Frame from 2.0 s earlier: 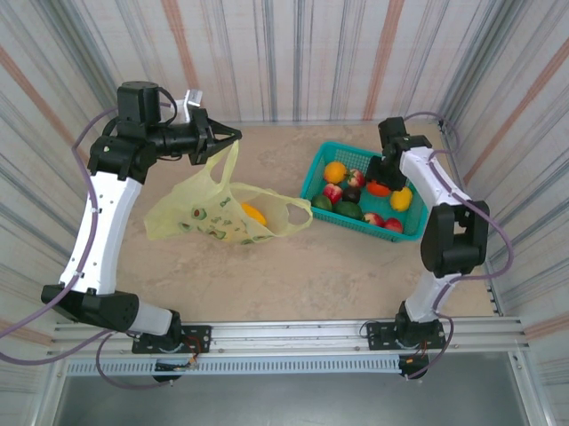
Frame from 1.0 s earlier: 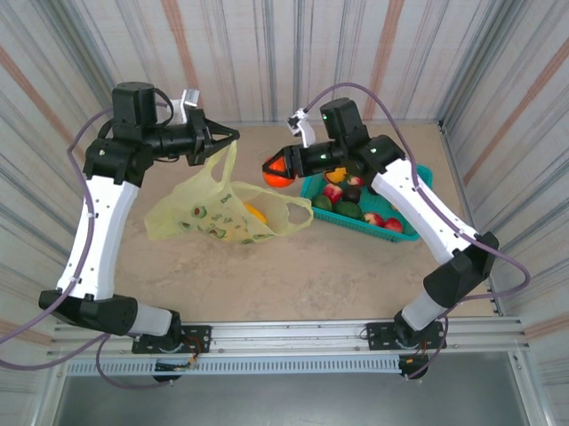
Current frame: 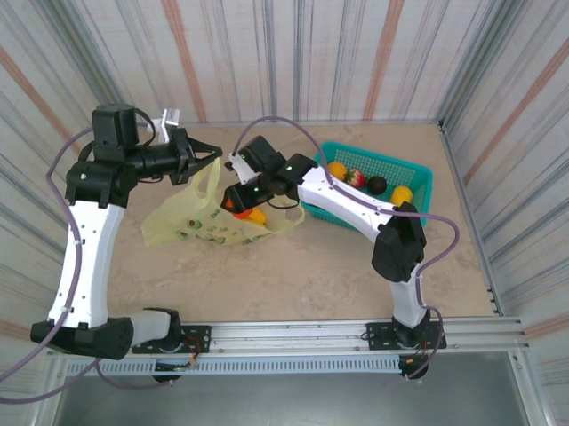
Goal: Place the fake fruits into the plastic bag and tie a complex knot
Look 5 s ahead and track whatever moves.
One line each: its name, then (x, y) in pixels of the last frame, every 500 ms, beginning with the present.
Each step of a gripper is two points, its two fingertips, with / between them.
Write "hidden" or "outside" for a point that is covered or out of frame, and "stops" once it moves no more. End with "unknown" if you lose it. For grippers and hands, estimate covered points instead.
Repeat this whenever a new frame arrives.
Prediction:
yellow plastic bag with avocado print: (216, 213) (212, 215) (210, 219) (210, 223) (212, 224) stops
red-orange round fruit: (239, 207) (218, 223) (198, 237) (190, 242) stops
yellow lemon: (401, 198) (401, 198) (401, 198) (401, 198) (401, 198) (401, 198) (401, 198) (400, 198) (394, 191) (385, 178) (341, 158)
robot's left gripper: (220, 153)/(220, 153) (218, 154)/(218, 154) (219, 158)/(219, 157) (217, 162)/(217, 162) (230, 165)/(230, 165) (244, 168)/(244, 167) (243, 171)/(243, 170) (241, 173)/(241, 173) (241, 173)/(241, 173) (242, 171)/(242, 171) (237, 168)/(237, 167)
robot's right gripper: (224, 207)/(240, 201) (197, 216)/(214, 211) (196, 217)/(215, 213) (217, 184)/(228, 182) (280, 166)/(292, 168) (376, 181)/(393, 187) (389, 188)/(411, 193) (389, 197)/(411, 202) (389, 197)/(407, 202) (389, 180)/(406, 185) (328, 160)/(346, 162)

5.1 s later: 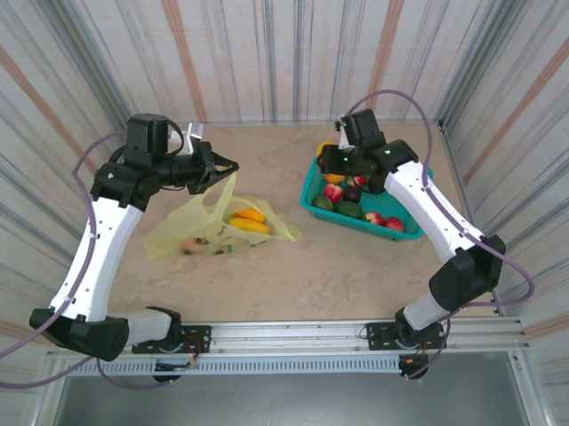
yellow lemon: (327, 153) (253, 193) (238, 218) (228, 223) (223, 233) stops
robot's right gripper: (319, 161)/(337, 163) (254, 196)/(266, 192) (240, 231)/(251, 224) (216, 220)/(229, 215) (209, 235)/(230, 227) (227, 204)/(242, 200) (271, 180)/(285, 181) (326, 177)/(343, 182) (334, 167)/(353, 173) (329, 162)/(347, 169) (326, 167)/(346, 174)

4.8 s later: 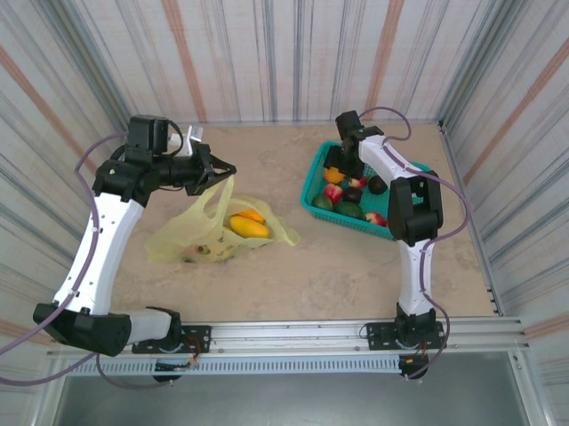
yellow lemon: (222, 237) (222, 237) (221, 238) (220, 241) (218, 243) (220, 241) (222, 238) (221, 240) (220, 247) stops
orange: (334, 172) (334, 173) (320, 175) (288, 180) (258, 185) (251, 201) (244, 219) (218, 228) (200, 248) (199, 262) (198, 259)
robot's left gripper: (234, 171)/(234, 171) (235, 171)/(235, 171) (235, 170)/(235, 170) (235, 168)/(235, 167) (233, 166)/(233, 165) (228, 165)/(228, 165) (225, 180)/(225, 179) (218, 173)/(218, 173) (213, 170)/(214, 169) (212, 172)/(212, 172) (213, 164)/(213, 164)
robot's right gripper: (328, 167)/(348, 174) (324, 165)/(345, 172) (326, 166)/(344, 172) (322, 140)/(341, 147) (251, 179)/(266, 178) (237, 217)/(250, 210) (240, 221)/(255, 215) (194, 232)/(208, 227) (182, 232)/(200, 227) (232, 192)/(246, 190) (316, 215)/(336, 217)

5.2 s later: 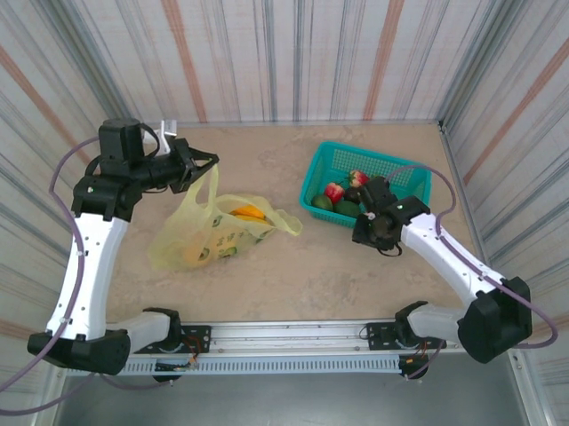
yellow plastic bag with avocado print: (214, 229) (215, 227) (215, 228) (215, 228) (215, 228) (215, 228) (216, 227) (266, 215) (297, 211) (287, 205) (291, 209)
red-orange round fruit: (190, 252) (190, 250) (190, 250) (190, 250) (190, 250) (190, 250) (190, 250) (254, 230) (289, 222) (274, 218) (275, 222)
yellow lemon: (219, 247) (219, 246) (219, 246) (219, 246) (219, 246) (219, 246) (219, 246) (269, 244) (299, 242) (279, 238) (282, 240)
orange: (196, 256) (196, 254) (196, 254) (196, 255) (196, 255) (196, 255) (196, 255) (243, 247) (271, 238) (248, 231) (250, 233)
teal basket of fruit: (365, 190) (369, 165) (370, 145) (371, 134) stops
yellow mango: (251, 223) (251, 223) (251, 223) (251, 223) (251, 223) (251, 223) (251, 223) (301, 234) (329, 241) (314, 236) (319, 238)
orange-yellow mango: (248, 212) (248, 212) (248, 212) (248, 212) (248, 212) (248, 212) (249, 211) (307, 223) (340, 233) (325, 229) (326, 231)
robot's left gripper: (216, 159)/(216, 159) (220, 157)/(220, 156) (219, 158)/(219, 158) (220, 161)/(220, 161) (218, 163)/(218, 163) (216, 164)/(216, 164) (217, 165)/(217, 165) (220, 154)/(221, 154) (224, 147)/(224, 147) (240, 134)/(240, 134) (241, 121)/(241, 121)
robot's right gripper: (356, 237)/(371, 241) (370, 182)/(386, 190) (303, 174)/(321, 171) (290, 240)/(299, 215) (283, 240)/(288, 225) (294, 238)/(300, 221) (295, 227)/(295, 226) (310, 158)/(310, 158) (330, 142)/(330, 142) (348, 158)/(348, 158) (351, 133)/(351, 133)

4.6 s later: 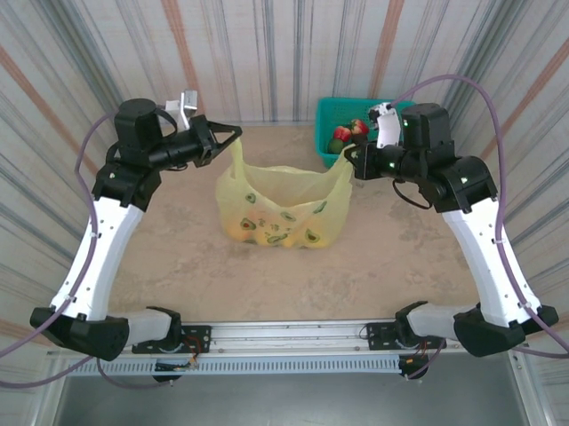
yellow plastic bag with avocado print: (284, 203) (292, 210) (295, 211) (296, 212) (299, 217) stops
yellow lemon: (273, 237) (284, 241) stops
orange: (242, 230) (253, 234) (257, 236) stops
yellow mango: (309, 235) (321, 239) (324, 239) (317, 233) (304, 224) stops
robot's left gripper: (239, 132)/(239, 131) (245, 125)/(245, 125) (251, 145)/(252, 144) (235, 158)/(251, 162) (242, 174)/(264, 198) (269, 166)/(279, 179) (276, 171)/(276, 171) (277, 173)/(277, 173) (279, 174)/(279, 175) (280, 175)/(280, 175) (262, 164)/(279, 186)
robot's right gripper: (347, 154)/(347, 154) (351, 135)/(351, 135) (346, 152)/(346, 152) (343, 149)/(343, 149) (342, 156)/(342, 156) (340, 158)/(340, 158) (340, 153)/(354, 153) (287, 158)/(304, 150) (263, 156)/(281, 146) (262, 156)/(267, 153) (262, 149)/(263, 149)

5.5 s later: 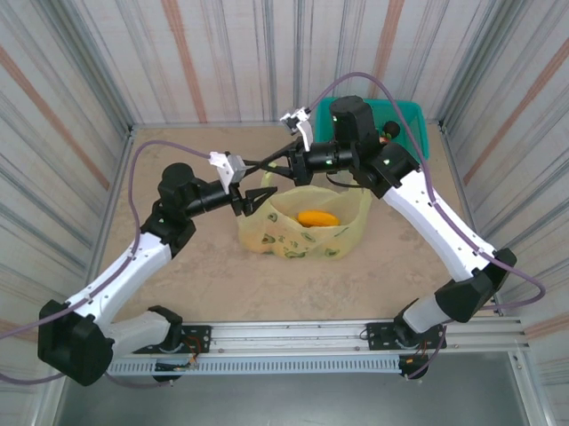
yellow plastic bag with avocado print: (303, 219) (306, 221) (309, 222) (309, 225) (306, 222) (301, 221) (288, 217) (270, 212) (266, 212) stops
red-orange round fruit: (269, 228) (272, 230) (275, 233) (275, 234) (276, 233) (273, 233) (263, 230) (247, 225) (244, 223) stops
yellow lemon: (286, 246) (288, 249) (290, 251) (290, 253) (289, 251) (286, 251) (276, 249) (261, 244) (256, 244) stops
orange: (258, 242) (260, 245) (261, 248) (260, 250) (260, 249) (258, 250) (248, 248) (232, 243) (228, 242) stops
yellow mango: (305, 229) (309, 232) (313, 235) (314, 237) (316, 240) (313, 240) (302, 238) (286, 234) (282, 235) stops
orange-yellow mango: (317, 219) (320, 220) (322, 221) (322, 222) (324, 228) (322, 229) (313, 229) (301, 228) (296, 230) (293, 233) (293, 233)
robot's left gripper: (263, 166)/(276, 188) (279, 182)/(283, 193) (287, 191)/(287, 192) (286, 194)/(287, 194) (274, 185)/(274, 185) (266, 184)/(266, 184) (250, 177)/(250, 177) (232, 170)/(232, 170) (230, 166)/(231, 166) (224, 163)/(224, 164) (226, 164)/(226, 164)
robot's right gripper: (262, 166)/(263, 166) (268, 162)/(268, 162) (281, 161)/(281, 161) (304, 170)/(304, 170) (311, 136)/(323, 132) (345, 172)/(365, 167) (335, 148)/(335, 148) (317, 156)/(317, 156) (319, 169)/(341, 161) (323, 201)/(338, 179) (305, 202)/(318, 183)

